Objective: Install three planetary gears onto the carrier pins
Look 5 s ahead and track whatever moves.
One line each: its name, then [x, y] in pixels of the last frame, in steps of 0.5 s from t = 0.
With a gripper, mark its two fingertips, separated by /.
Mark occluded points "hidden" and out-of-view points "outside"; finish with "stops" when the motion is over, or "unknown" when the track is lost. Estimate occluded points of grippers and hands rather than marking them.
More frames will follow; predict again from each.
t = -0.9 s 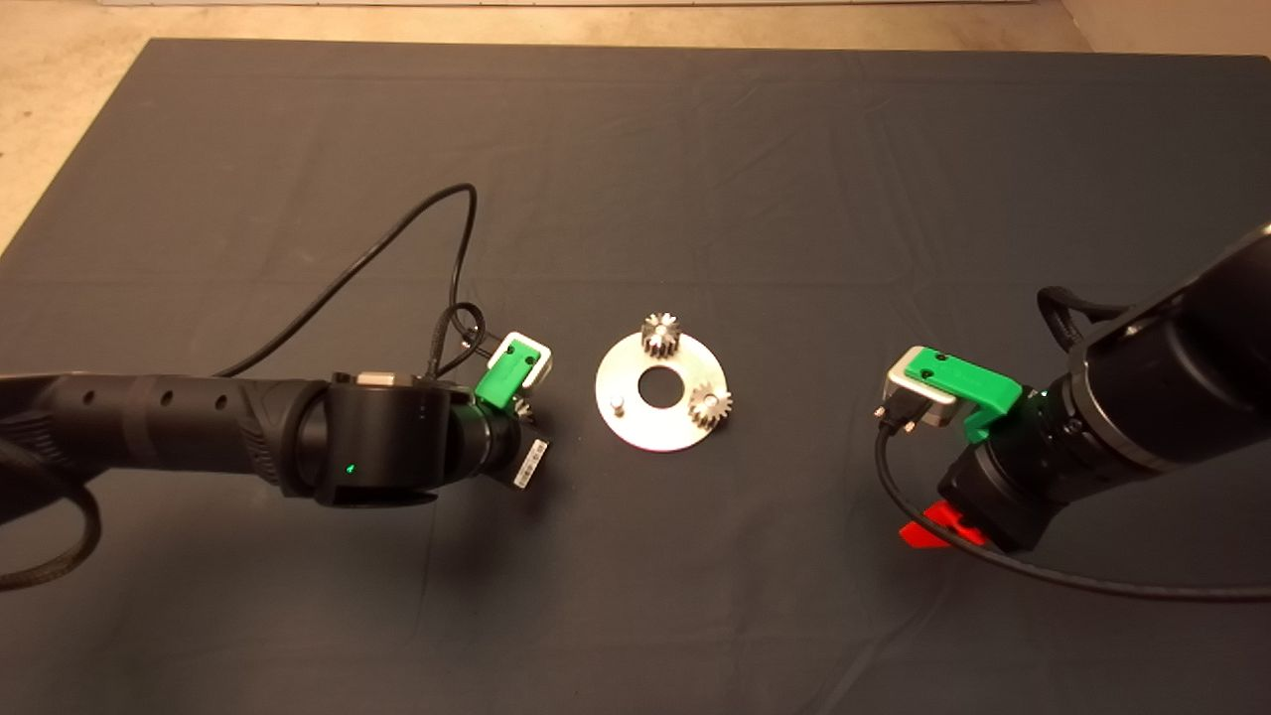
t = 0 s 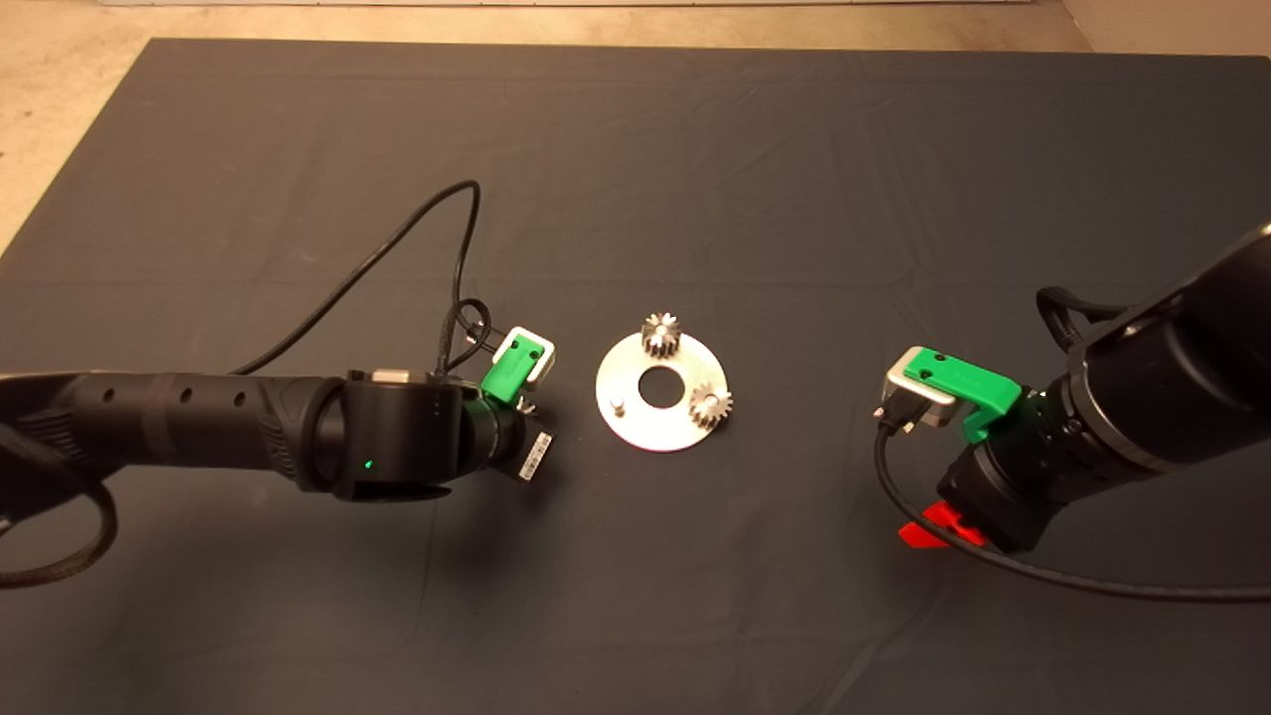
robot's left gripper: [504, 420]/[532, 434] [508, 422]/[532, 433] [536, 406]/[557, 419] [576, 405]/[597, 419] [614, 403]/[635, 417] [620, 395]/[640, 408] [613, 395]/[633, 408] stops

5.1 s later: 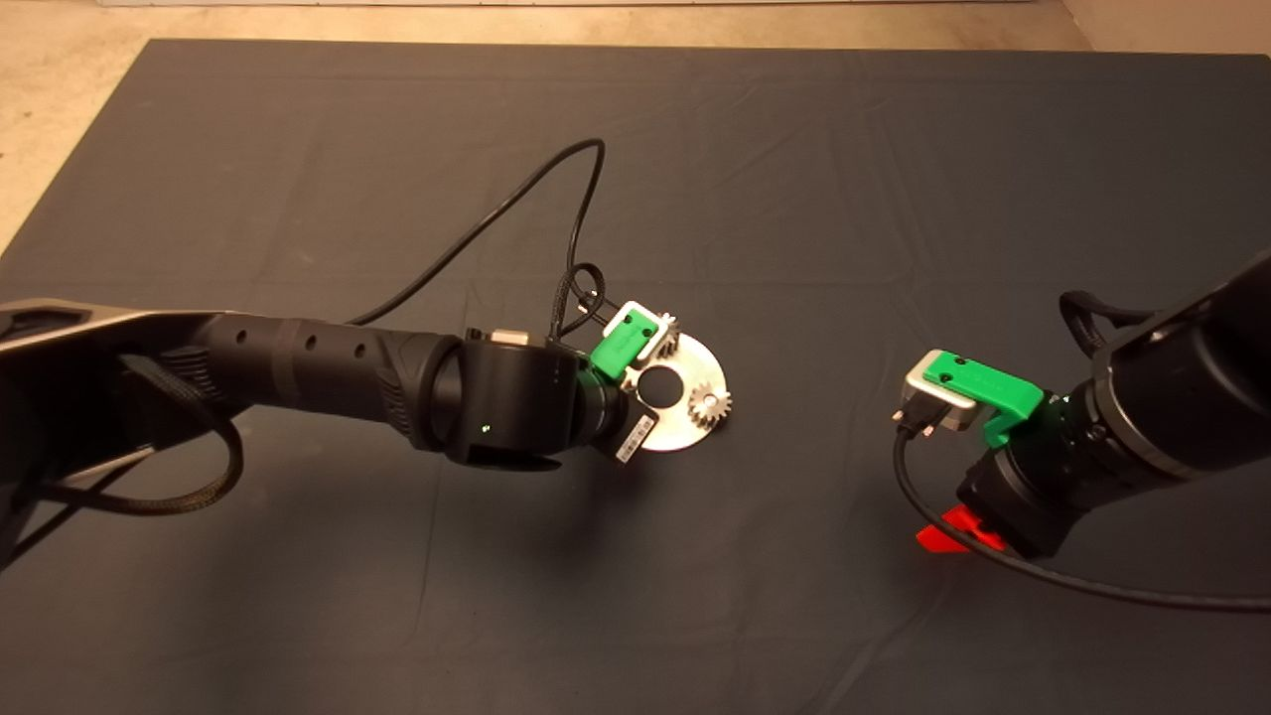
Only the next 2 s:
robot's left gripper: [606, 397]/[626, 410] [602, 394]/[630, 413] [598, 393]/[633, 418] [463, 467]/[510, 492] [483, 539]/[544, 557]
robot's right gripper: [928, 536]/[972, 481] [929, 536]/[972, 481] [939, 533]/[984, 480] [944, 556]/[986, 498] [915, 539]/[968, 493]

